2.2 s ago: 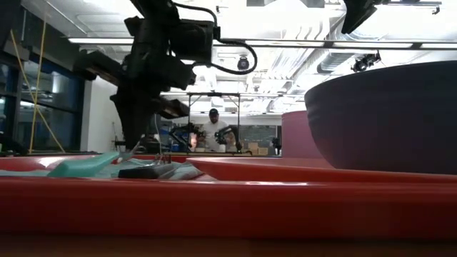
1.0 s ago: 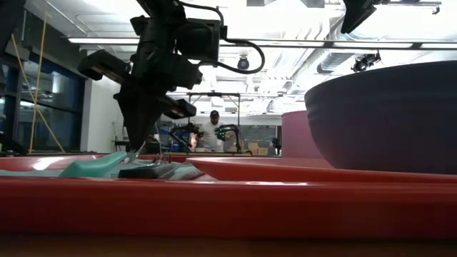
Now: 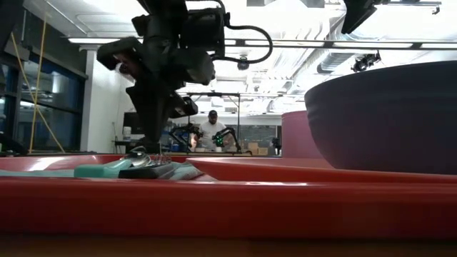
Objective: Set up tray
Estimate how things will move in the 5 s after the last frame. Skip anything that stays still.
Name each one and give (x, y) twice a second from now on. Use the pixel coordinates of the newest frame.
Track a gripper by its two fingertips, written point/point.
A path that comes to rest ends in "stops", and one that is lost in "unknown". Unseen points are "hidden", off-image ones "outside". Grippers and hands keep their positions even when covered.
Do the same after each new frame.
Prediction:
teal-handled spoon: (114, 166) (114, 166) (114, 166) (114, 166) (102, 167) (87, 168) stops
robot's left gripper: (155, 141)/(153, 140) (144, 131)/(144, 131) (152, 139)/(152, 139) (145, 147)/(144, 147) (125, 165)/(125, 165) (139, 146)/(139, 145) (159, 148)/(159, 147) (164, 163)/(164, 163) (149, 166)/(149, 165) (141, 165)/(141, 165) (180, 134)/(179, 134)

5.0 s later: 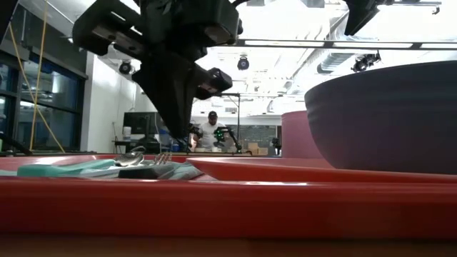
gray-handled fork: (149, 170) (149, 170) (149, 170) (149, 170) (149, 170) (149, 170) hidden (131, 169) stops
robot's left gripper: (180, 134)/(179, 134) (168, 134)/(168, 134) (183, 142)/(182, 142) (151, 129)/(150, 129) (178, 131)/(177, 131) (175, 139)/(175, 139) (152, 190)/(151, 190) (179, 116)/(178, 116) (174, 95)/(174, 95) (141, 104)/(141, 104) (89, 86)/(89, 86)
robot's right gripper: (347, 34)/(351, 33) (349, 35)/(353, 33) (351, 36)/(355, 35) (358, 38)/(363, 37) (358, 39)/(363, 38) (360, 39)/(365, 38) (361, 39)/(366, 39) (361, 40)/(366, 39) (361, 40)/(366, 40) (365, 40)/(368, 40) (372, 28)/(373, 29)

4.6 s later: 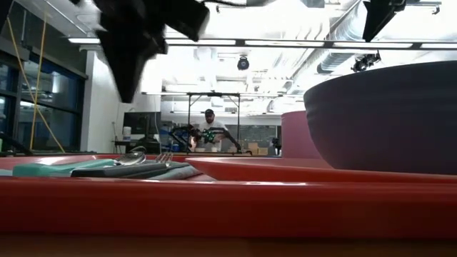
robot's left gripper: (129, 101)/(129, 101) (77, 87)/(77, 87) outside outside outside outside (72, 23)/(76, 22) outside outside (149, 15)/(150, 14) (162, 19)/(162, 18)
robot's right gripper: (366, 39)/(369, 40) (373, 23)/(374, 26) (373, 13)/(373, 16) (372, 12)/(372, 15) (372, 12)/(373, 15) (373, 12)/(373, 15) (373, 12)/(373, 15) outside outside outside outside

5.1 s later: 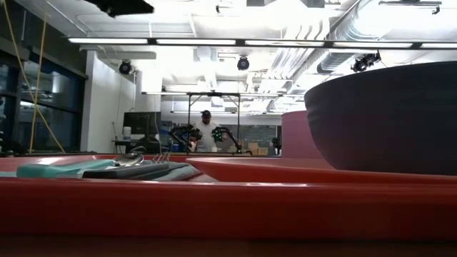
robot's left gripper: (156, 13)/(156, 12) (114, 27)/(114, 26) (117, 53)/(117, 53) (107, 81)/(107, 81) (119, 58)/(116, 57) (121, 65)/(118, 65) (121, 79)/(119, 79) (117, 78)/(114, 79) stops
robot's right gripper: outside outside outside/(349, 4) (357, 25)/(348, 35) (357, 33)/(348, 42) (357, 33)/(348, 43) (356, 41)/(347, 51) stops

